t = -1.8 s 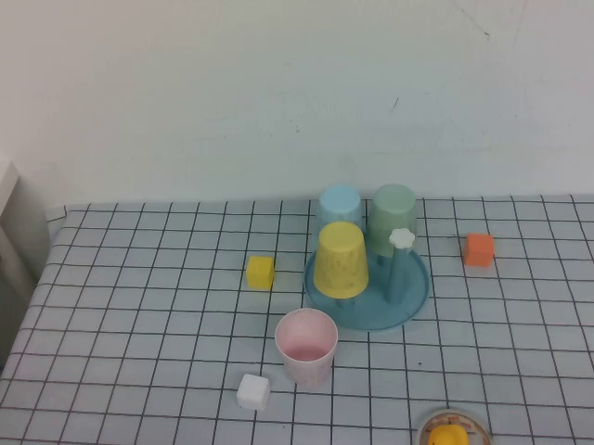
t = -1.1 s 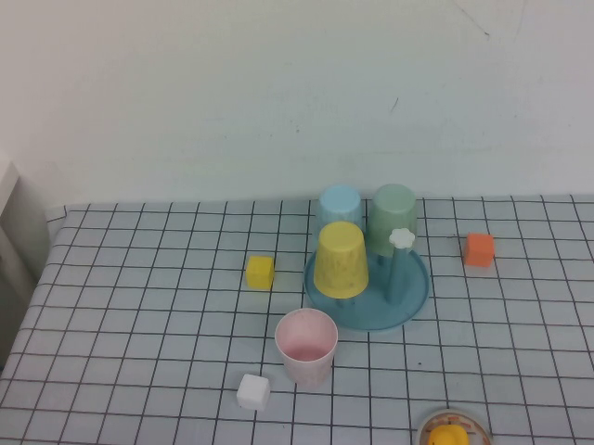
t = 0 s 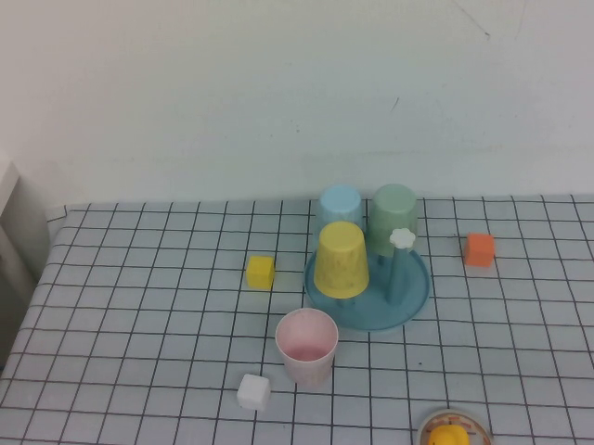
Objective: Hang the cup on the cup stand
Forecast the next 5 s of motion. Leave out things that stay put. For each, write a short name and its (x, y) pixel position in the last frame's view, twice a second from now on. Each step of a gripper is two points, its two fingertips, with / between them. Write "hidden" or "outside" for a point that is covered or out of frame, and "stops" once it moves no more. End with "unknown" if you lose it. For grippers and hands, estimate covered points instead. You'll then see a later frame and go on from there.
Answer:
pink cup: (306, 346) (306, 346) (306, 346) (303, 347) (299, 348) (291, 344) (267, 324) (243, 303) (182, 302) (133, 318) (100, 341)
robot's left gripper: outside outside outside (12, 387)/(12, 387) (19, 393)/(19, 393) (61, 399)/(61, 399) (61, 373)/(61, 373) (89, 342)/(85, 295) (102, 332)/(72, 264) (106, 334)/(67, 261) (85, 322)/(64, 265)
robot's right gripper: outside outside outside (487, 343)/(487, 343) (322, 337)/(349, 323) (306, 348)/(336, 341) (312, 358)/(314, 357) (263, 275)/(265, 273) (229, 238)/(231, 235) (143, 278)/(145, 275) (136, 287)/(139, 283)

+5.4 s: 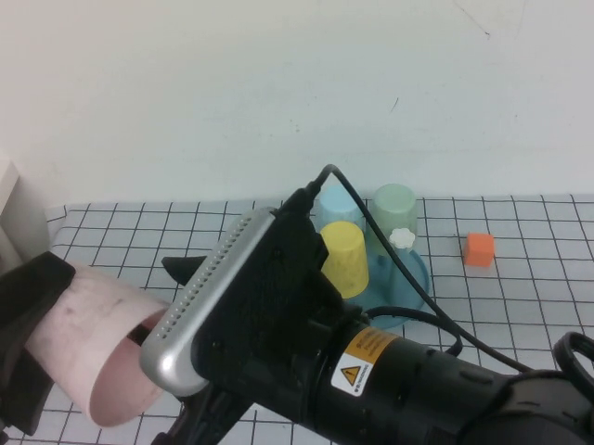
pink cup: (98, 345) (101, 298) (102, 238) (248, 188) (387, 186) (415, 202) (413, 227) (406, 251) (401, 260) (395, 259) (395, 259)
robot's left gripper: (76, 316)/(64, 266) (19, 281)/(27, 241) (59, 165)/(117, 176) (234, 110)/(279, 154) (417, 140)/(455, 178) (422, 162)/(457, 187) (418, 192)/(451, 215) (414, 195)/(451, 225) (407, 77)/(421, 88) outside (235, 41)/(235, 41)
robot's right gripper: (126, 319)/(167, 269) (126, 376)/(165, 310) outside outside outside outside outside outside outside outside outside

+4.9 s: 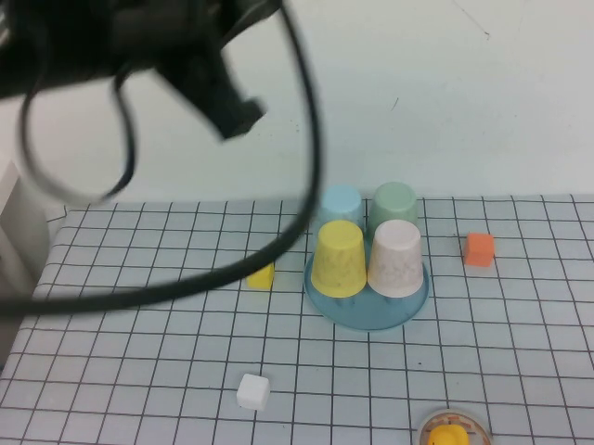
robot's left gripper: outside (168, 232)/(168, 232) (130, 387)/(130, 387) (36, 328)/(36, 328) outside outside outside stops

